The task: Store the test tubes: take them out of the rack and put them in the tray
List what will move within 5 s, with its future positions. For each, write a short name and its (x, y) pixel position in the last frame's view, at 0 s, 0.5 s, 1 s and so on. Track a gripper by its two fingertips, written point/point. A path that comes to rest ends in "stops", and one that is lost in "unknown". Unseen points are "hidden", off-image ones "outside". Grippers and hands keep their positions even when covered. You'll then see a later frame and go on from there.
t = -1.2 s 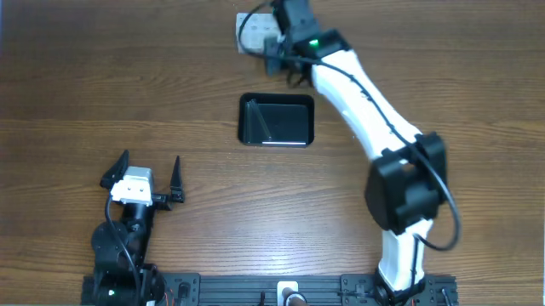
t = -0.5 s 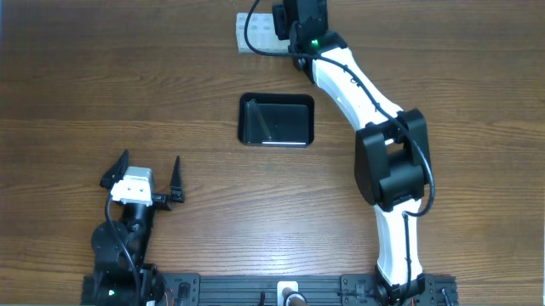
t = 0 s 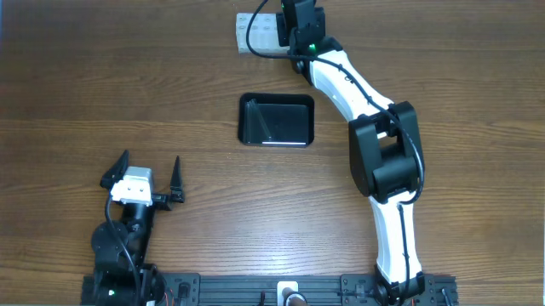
right gripper: (290, 29)/(316, 26) (298, 28)/(308, 27) (300, 27)/(307, 27) (315, 26)/(322, 24) (305, 49)/(313, 47) (287, 79)/(295, 76) (270, 108)/(278, 105) (277, 73)/(316, 70) (356, 43)/(414, 48) (384, 93)/(443, 105) (391, 141)/(446, 155)

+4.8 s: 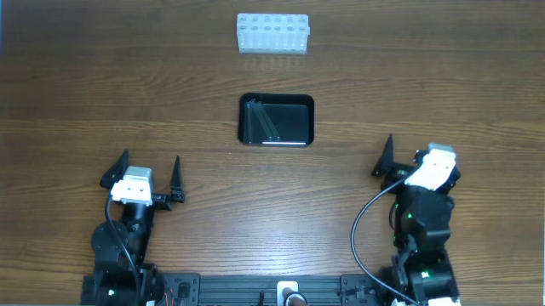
right gripper: (391, 134)/(448, 150) (392, 150)/(442, 162) (387, 149)/(439, 160) (382, 149)/(435, 157) (375, 152)/(427, 156) (374, 153)/(425, 157) (384, 151)/(435, 159) (383, 151)/(434, 157) stops

